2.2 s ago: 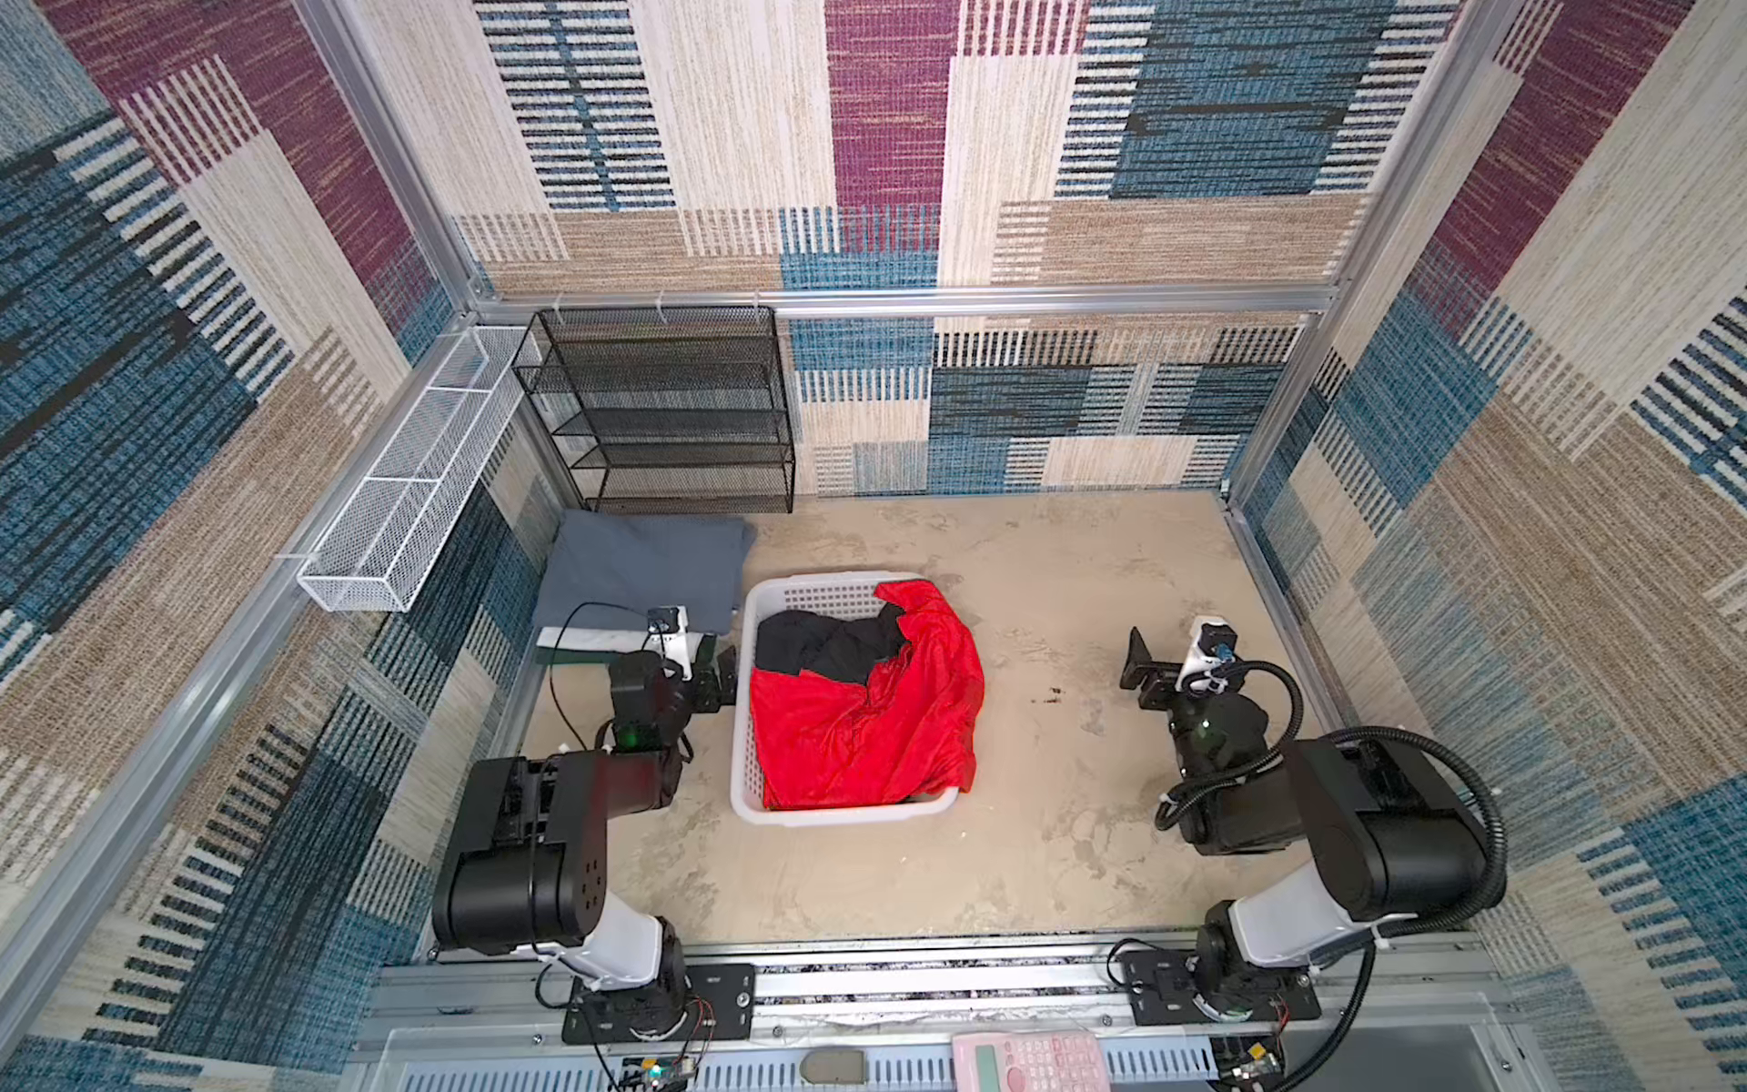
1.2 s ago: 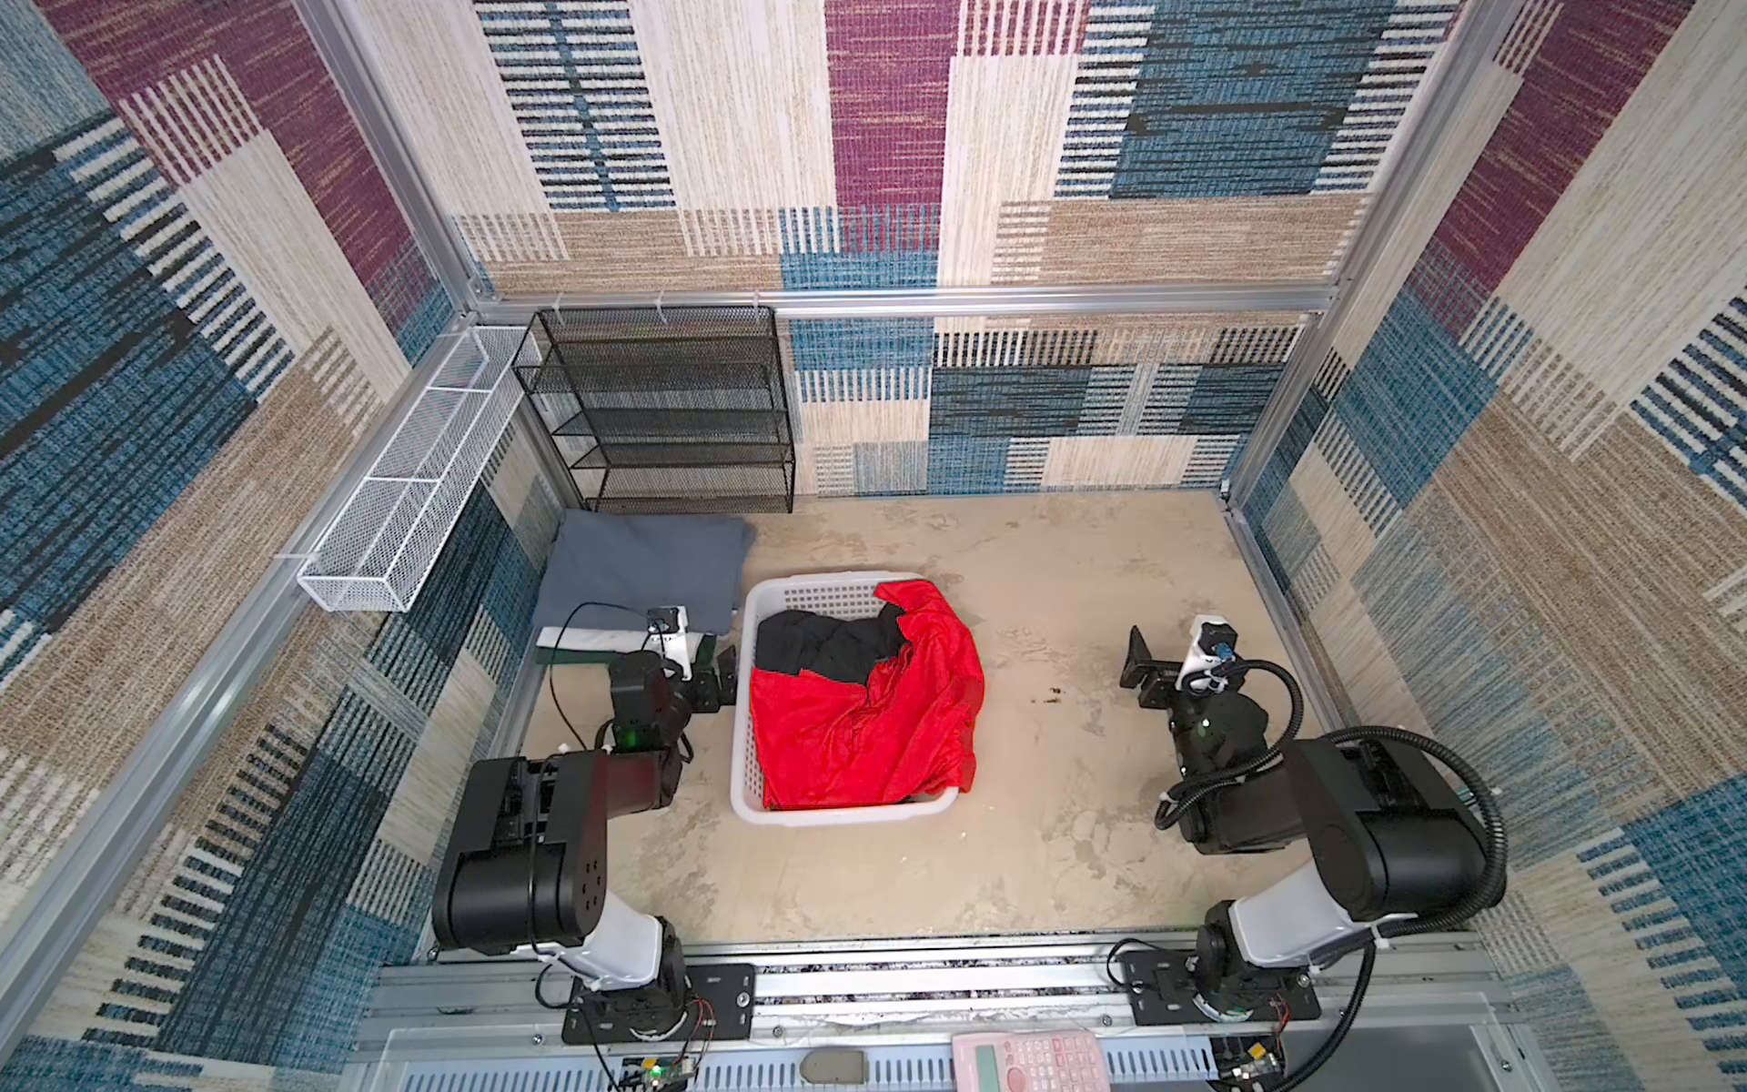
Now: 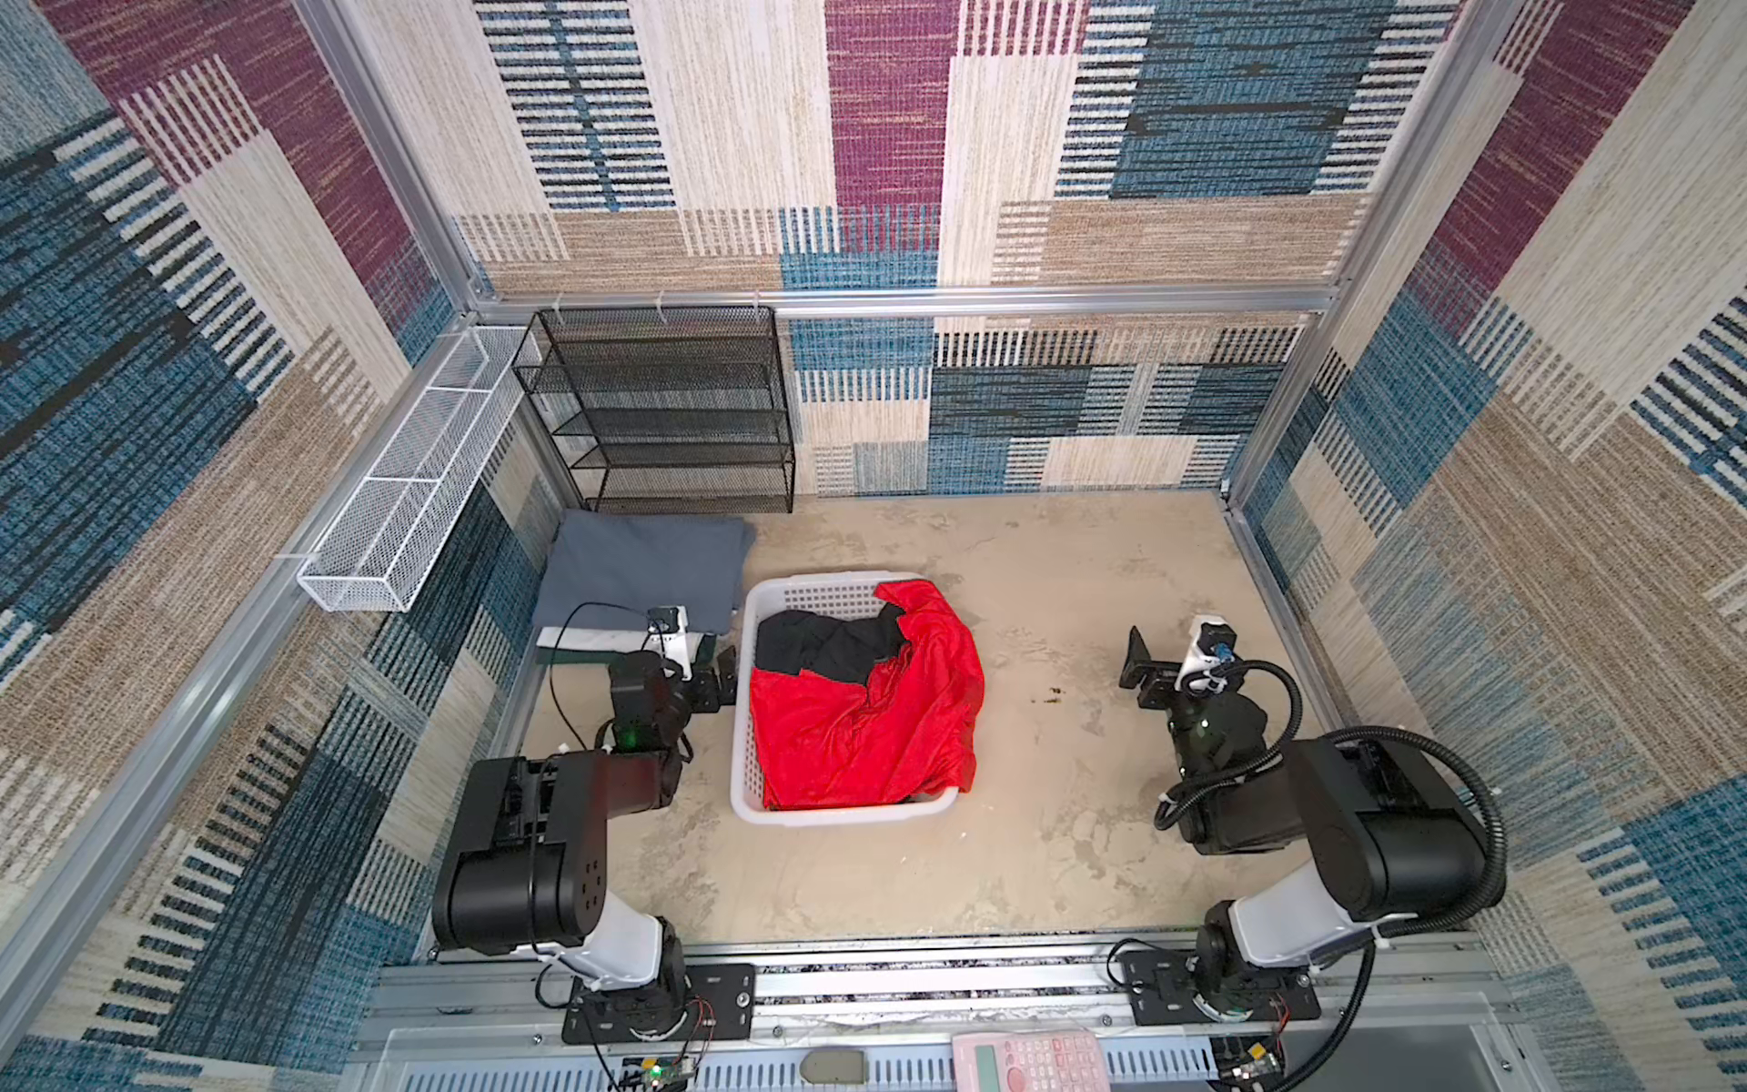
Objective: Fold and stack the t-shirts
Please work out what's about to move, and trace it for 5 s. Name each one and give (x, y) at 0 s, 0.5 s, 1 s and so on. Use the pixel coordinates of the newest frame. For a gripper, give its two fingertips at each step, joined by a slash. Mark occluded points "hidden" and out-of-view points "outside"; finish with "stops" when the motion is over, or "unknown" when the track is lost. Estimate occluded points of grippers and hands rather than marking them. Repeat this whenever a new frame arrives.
red t-shirt: (873, 710) (873, 710) (873, 710) (873, 710) (880, 708) (895, 702) (905, 678) (856, 630) (685, 617) (725, 657) (726, 674)
left gripper: (729, 647)/(734, 652) (715, 628)/(721, 633) (830, 627)/(840, 663) (924, 680)/(922, 727) (977, 726)/(966, 764) (973, 720)/(967, 735) (964, 658)/(961, 671) (881, 579)/(883, 589) (711, 579)/(718, 587) (728, 591)/(734, 600) (714, 598)/(721, 606)
right gripper: (1130, 631)/(1136, 625) (1133, 598)/(1138, 592) (1127, 634)/(1137, 594) (1128, 675)/(1133, 623) (1130, 702)/(1129, 646) (1130, 709)/(1127, 651) (1125, 711)/(1118, 654) (1092, 709)/(1074, 660) (1015, 715)/(986, 669) (957, 709)/(933, 672) (954, 689)/(943, 663)

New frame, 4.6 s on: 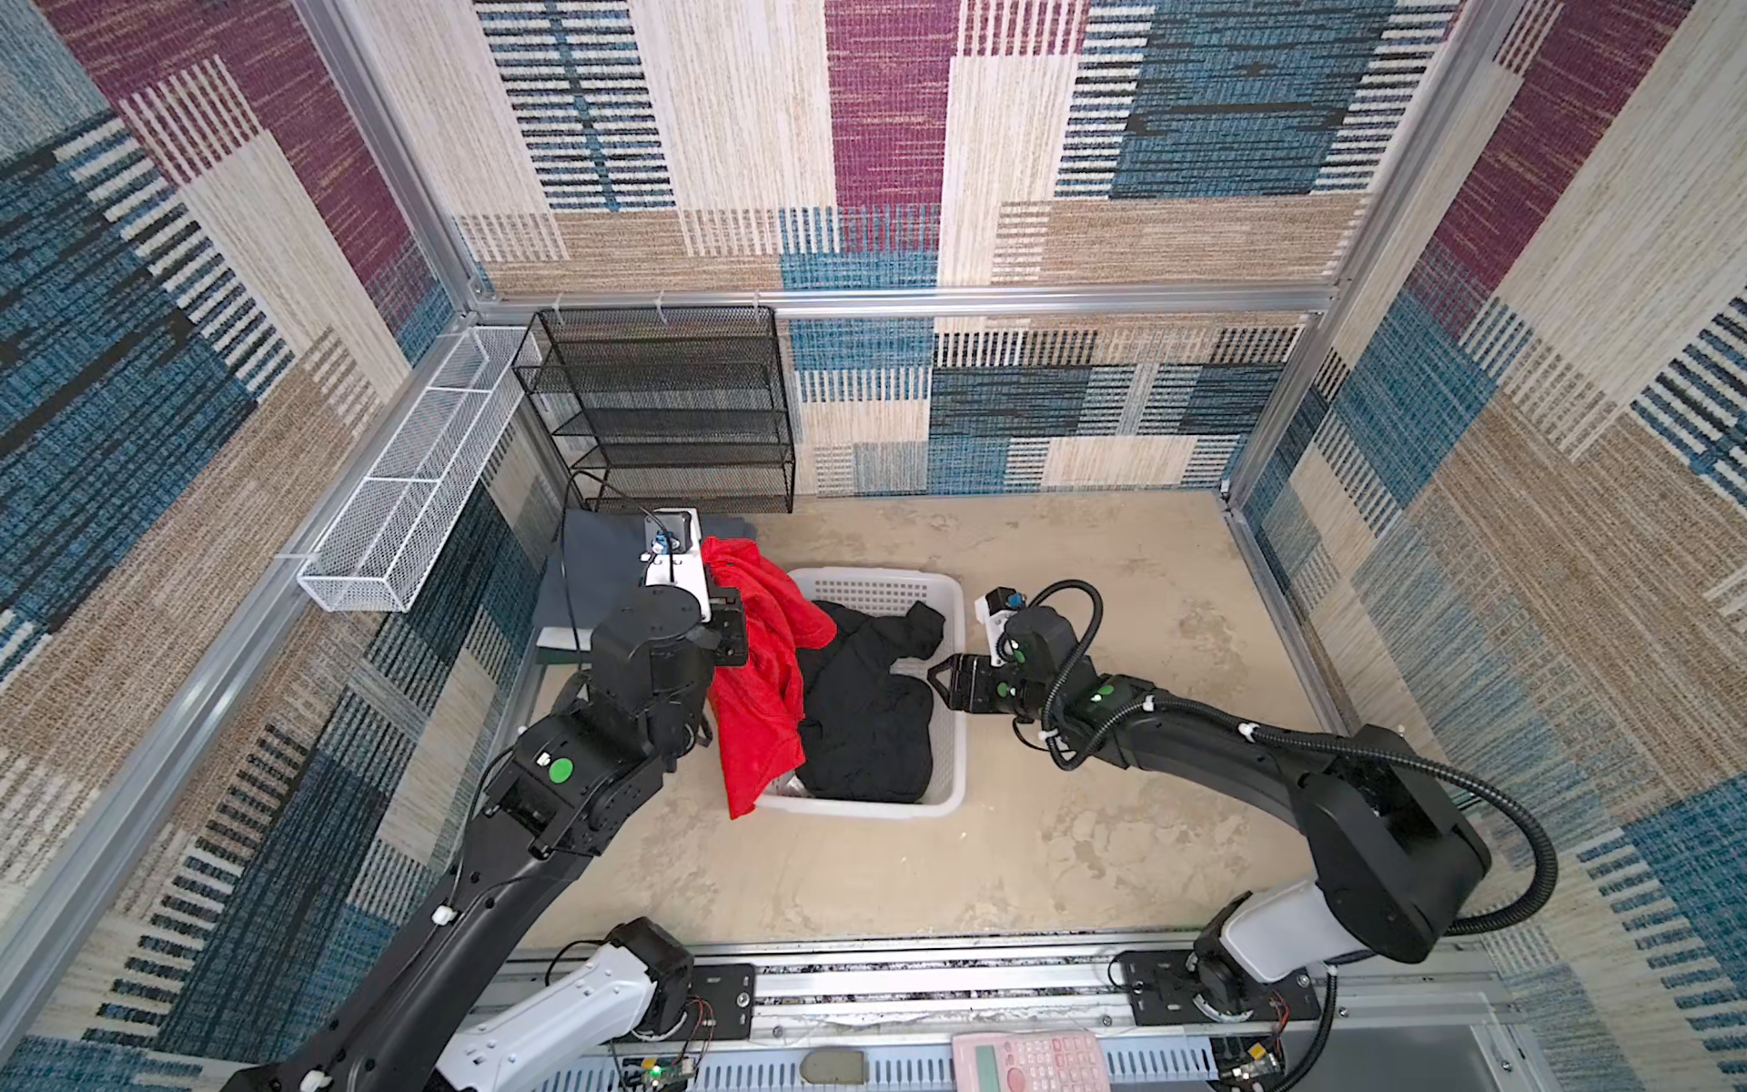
red t-shirt: (742, 661) (722, 678) (709, 688) (722, 691) (750, 702) (759, 711) (765, 713) (772, 716) (775, 718) (783, 718) (855, 674)
white plastic laundry basket: (857, 693) (872, 697) (931, 661) (1021, 592) (1045, 576) (1050, 576) (1090, 568) (1155, 553) (1196, 535) stops
black t-shirt: (857, 699) (866, 704) (923, 669) (1015, 600) (1035, 581) (1039, 581) (1075, 575) (1137, 561) (1171, 543) stops
left gripper: (734, 592)/(740, 601) (709, 599)/(716, 607) (698, 606)/(706, 614) (715, 613)/(723, 621) (739, 624)/(747, 632) (753, 631)/(762, 639) (764, 631)/(772, 639) (778, 631)/(786, 639) (783, 628)/(792, 636) (794, 625)/(803, 633) (899, 551)/(905, 562)
right gripper: (950, 707)/(928, 672) (955, 685)/(947, 661) (1004, 638)/(1004, 622) (1074, 566)/(1075, 544) (1022, 557)/(1024, 519) (946, 592)/(946, 554) (989, 610)/(988, 578) (1045, 605)/(1042, 575) (1073, 579)/(1070, 546) (1073, 565)/(1070, 524) (1073, 637)/(1062, 593)

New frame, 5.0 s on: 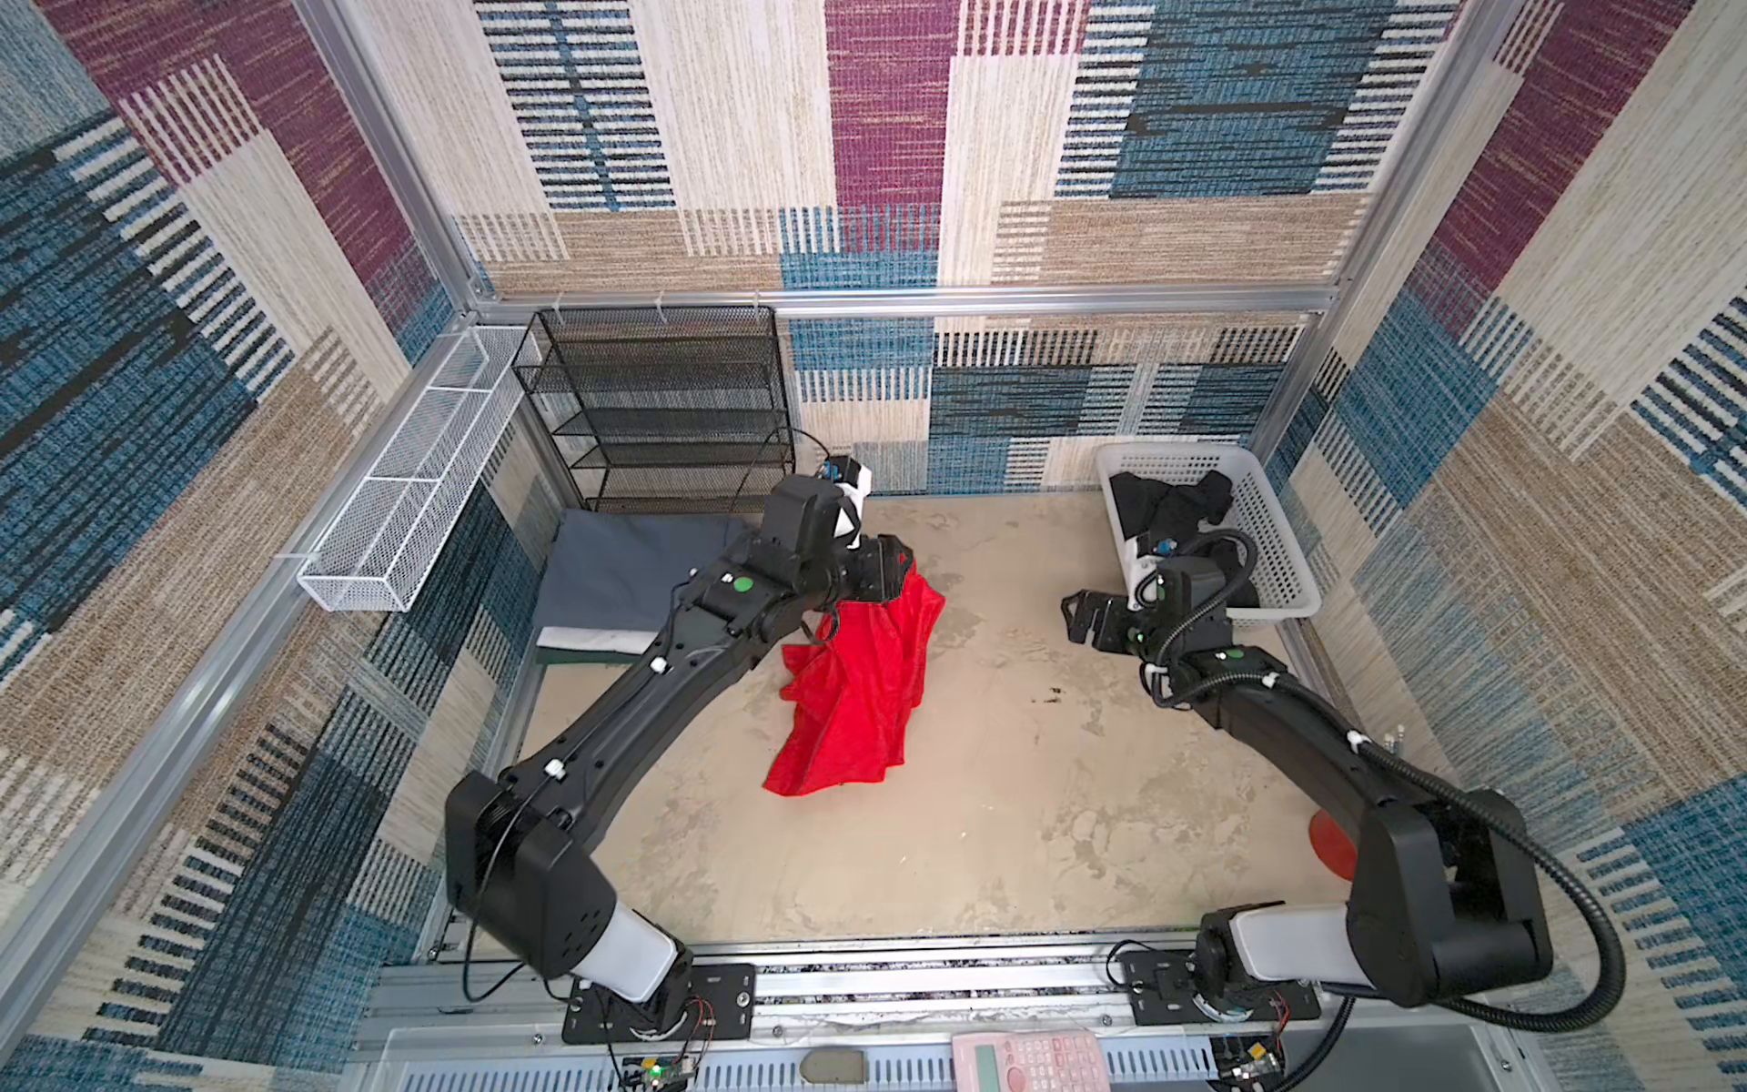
red t-shirt: (860, 672) (884, 672) (893, 672) (893, 672) (896, 670) (897, 669) (886, 675) (882, 655) (871, 621) (858, 597) (914, 541)
left gripper: (906, 546)/(912, 557) (863, 630)/(863, 678) (853, 698)/(852, 747) (865, 729)/(864, 774) (871, 743)/(868, 772) (865, 743)/(863, 757) (865, 669)/(869, 679) (882, 579)/(887, 587) (895, 510)/(901, 518) (862, 473)/(867, 481) (814, 422)/(820, 430)
right gripper: (1073, 642)/(1062, 598) (989, 725)/(966, 688) (966, 757)/(939, 720) (985, 764)/(960, 724) (995, 766)/(972, 725) (996, 764)/(977, 724) (994, 764)/(973, 726) (986, 757)/(965, 717) (959, 730)/(937, 691) (947, 663)/(939, 646) (1018, 534)/(1022, 521)

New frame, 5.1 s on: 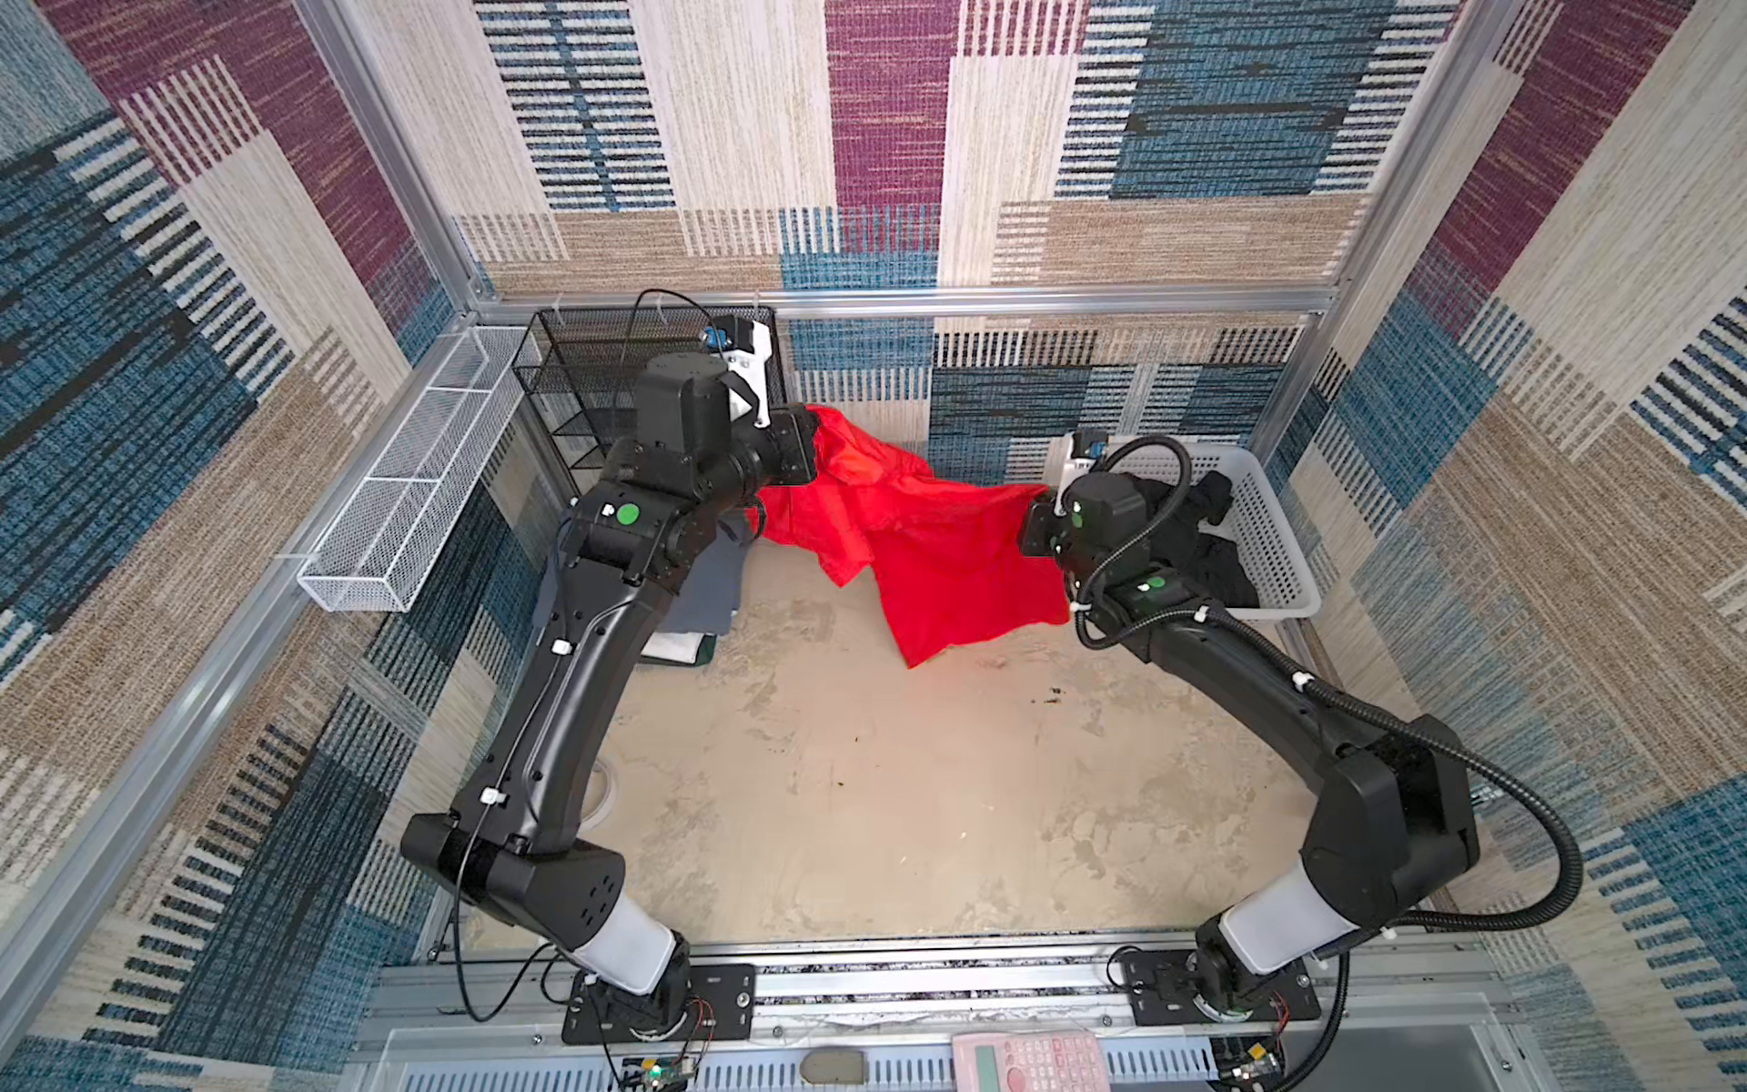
red t-shirt: (923, 532) (946, 638) (959, 701) (964, 715) (970, 715) (973, 715) (976, 711) (967, 701) (940, 692) (931, 676) (918, 663)
left gripper: (808, 415)/(813, 423) (796, 596)/(802, 604) (798, 682)/(815, 693) (844, 725)/(855, 752) (913, 782)/(902, 831) (932, 802)/(922, 834) (910, 793)/(905, 806) (844, 737)/(844, 747) (771, 640)/(777, 649) (702, 588)/(712, 596) (705, 526)/(714, 534)
right gripper: (1029, 516)/(1035, 502) (1072, 553)/(1079, 541) (1040, 594)/(1045, 581) (1010, 609)/(1013, 595) (1014, 604)/(1017, 591) (1023, 632)/(1026, 603) (1035, 660)/(1036, 630) (1046, 660)/(1046, 647) (1053, 644)/(1053, 634) (1086, 614)/(1089, 606) (1073, 592)/(1079, 584)

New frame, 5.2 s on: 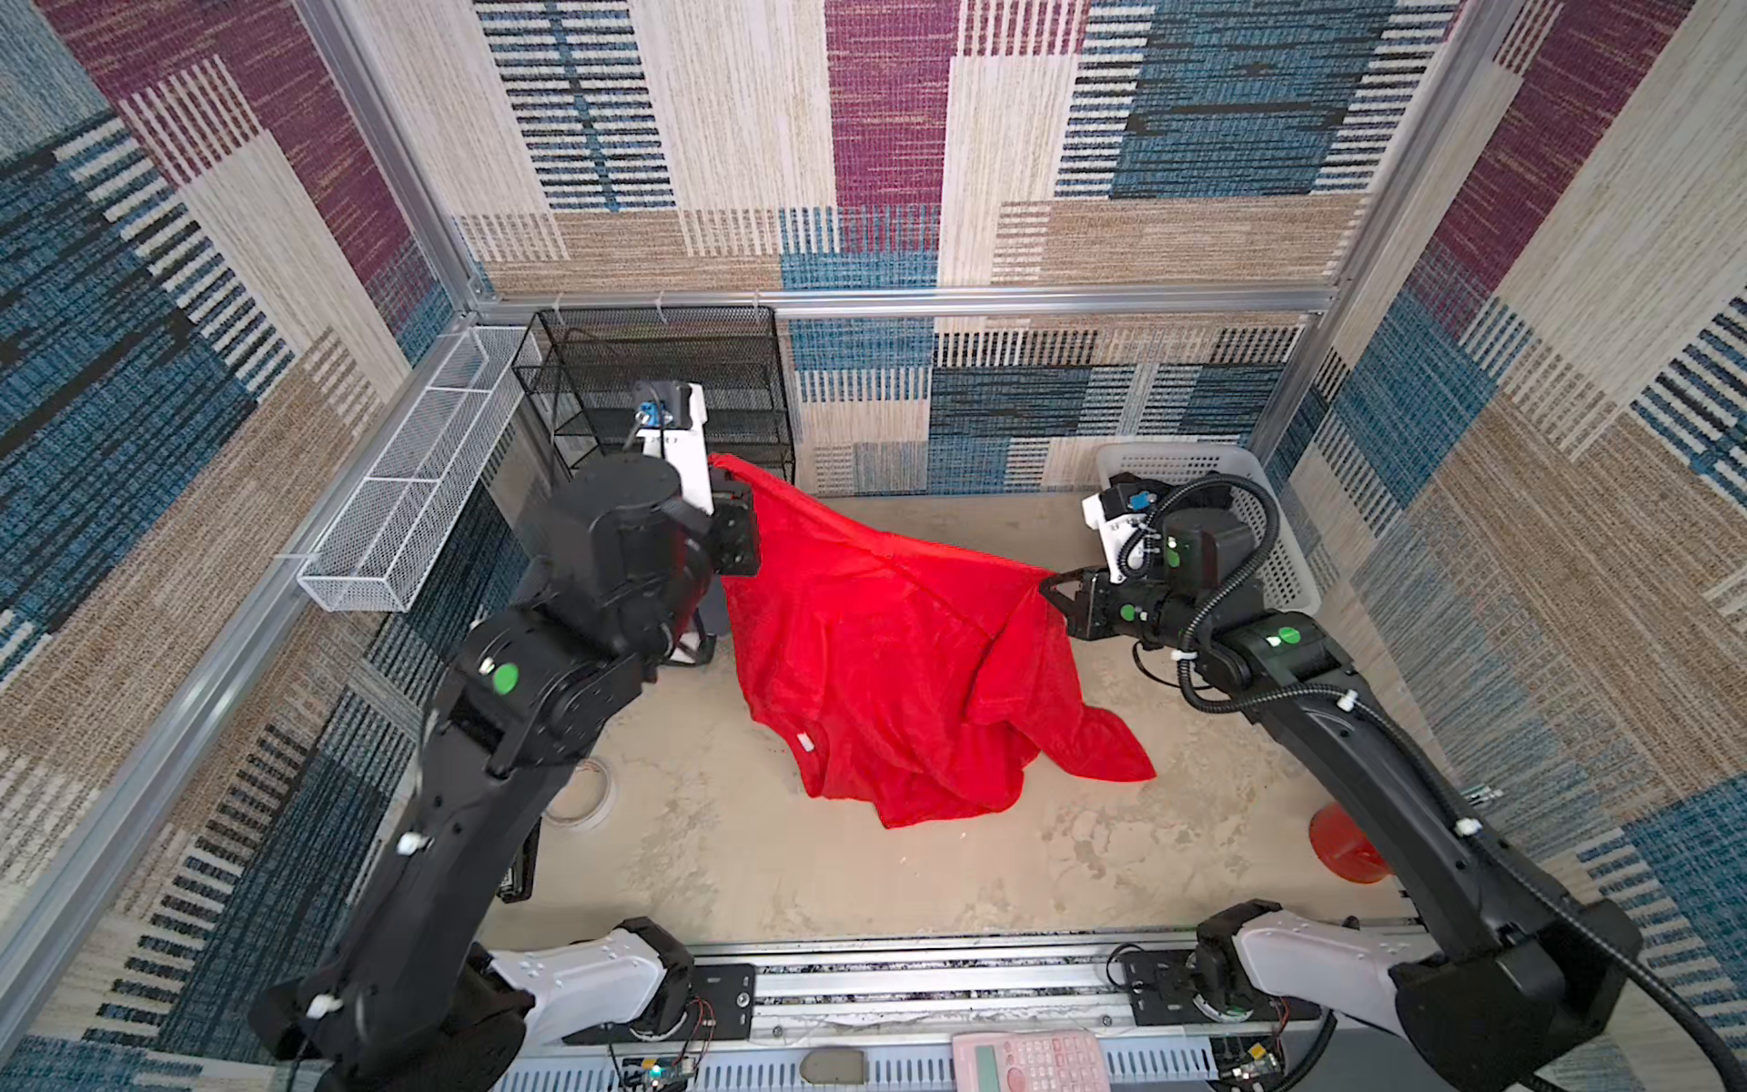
red t-shirt: (904, 661) (940, 637) (948, 656) (950, 661) (950, 661) (947, 663) (939, 670) (917, 680) (899, 689) (887, 699) (887, 699)
left gripper: (734, 478)/(742, 486) (845, 401)/(851, 409) (837, 511)/(854, 535) (821, 667)/(821, 721) (862, 725)/(858, 770) (856, 736)/(852, 761) (819, 752)/(816, 765) (776, 782)/(773, 797) (769, 773)/(769, 800) (806, 706)/(814, 758) (810, 660)/(815, 707)
right gripper: (1040, 590)/(1045, 581) (1023, 578)/(1029, 569) (1035, 615)/(1029, 593) (1044, 680)/(1019, 644) (997, 709)/(970, 682) (994, 700)/(968, 674) (974, 696)/(953, 672) (968, 696)/(958, 668) (976, 695)/(969, 664) (990, 692)/(973, 662) (976, 717)/(958, 688)

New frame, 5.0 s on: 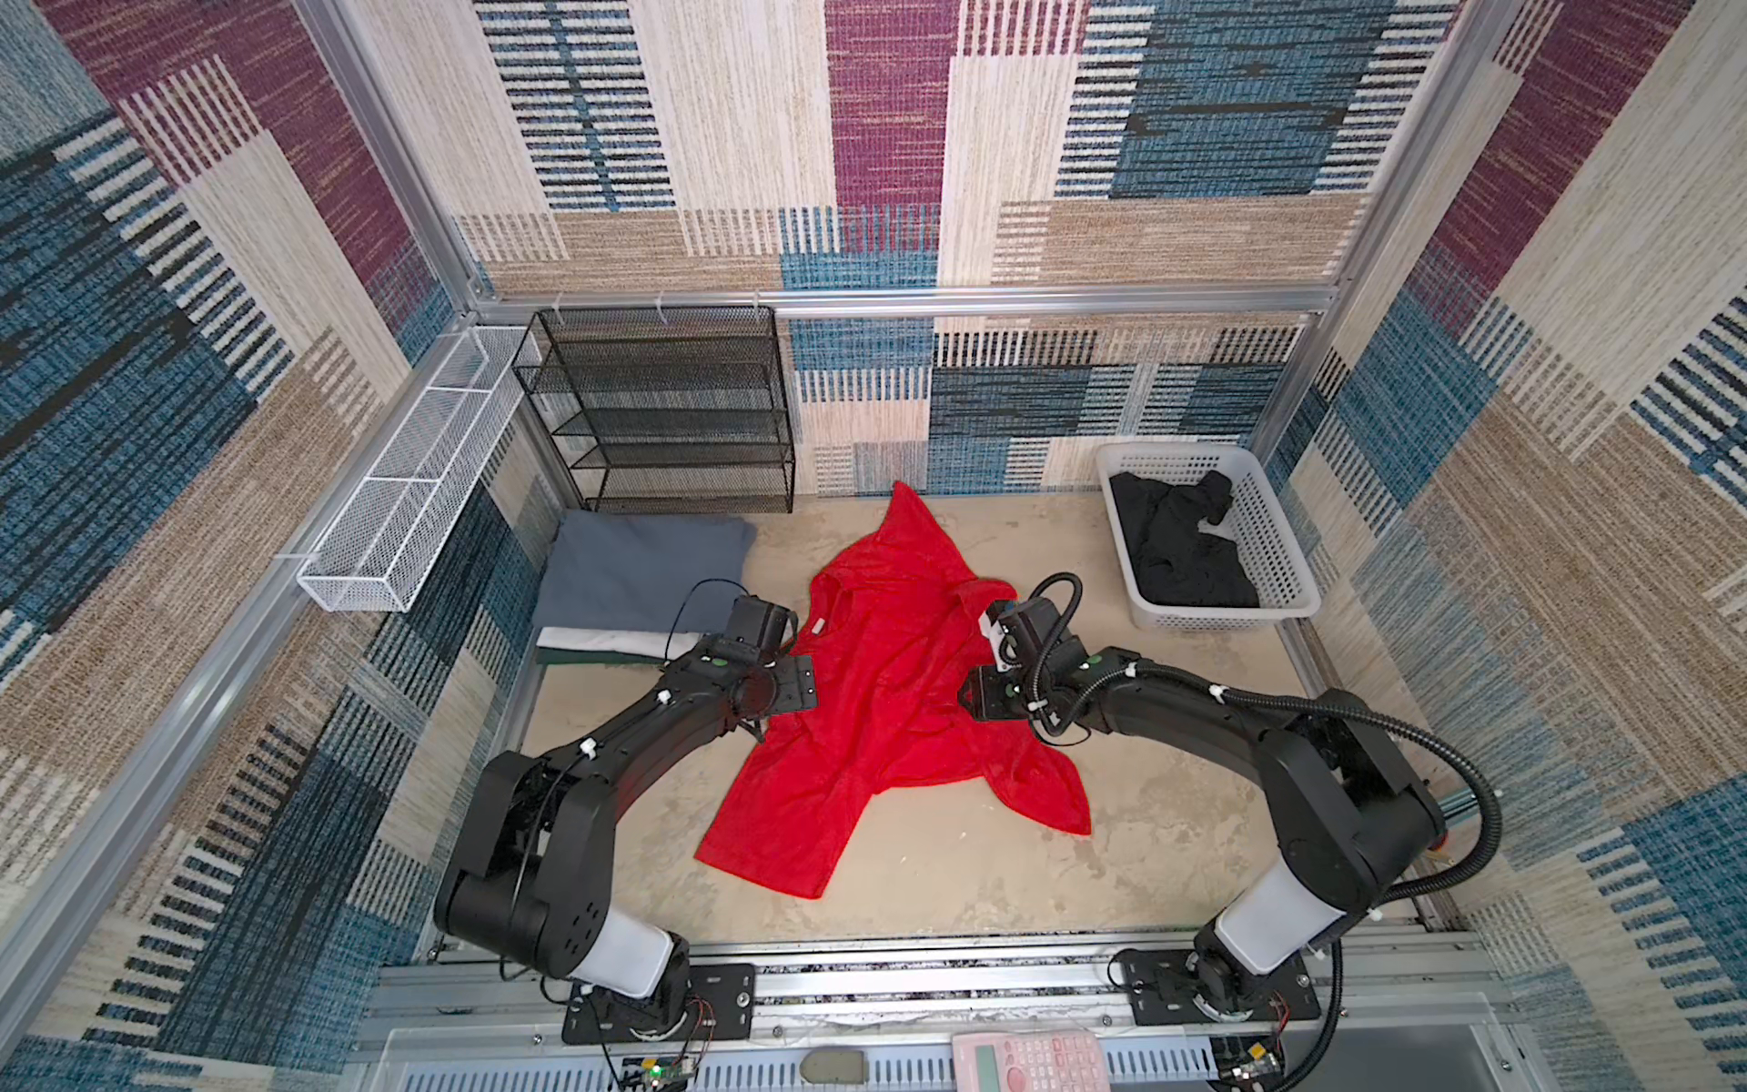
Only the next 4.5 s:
left gripper: (811, 658)/(816, 707) (803, 682)/(805, 699) (767, 682)/(770, 699) (740, 713)/(745, 729) (726, 725)/(732, 742) (724, 716)/(735, 744) (749, 715)/(767, 766) (803, 786)/(808, 838) (798, 805)/(802, 839) (794, 824)/(797, 841)
right gripper: (977, 718)/(958, 688) (958, 707)/(955, 691) (969, 691)/(966, 677) (1013, 642)/(1013, 628) (1019, 582)/(1019, 569) (1029, 569)/(1029, 544) (1041, 633)/(1041, 586) (1059, 721)/(1062, 674) (1070, 723)/(1071, 692) (1081, 726)/(1081, 710)

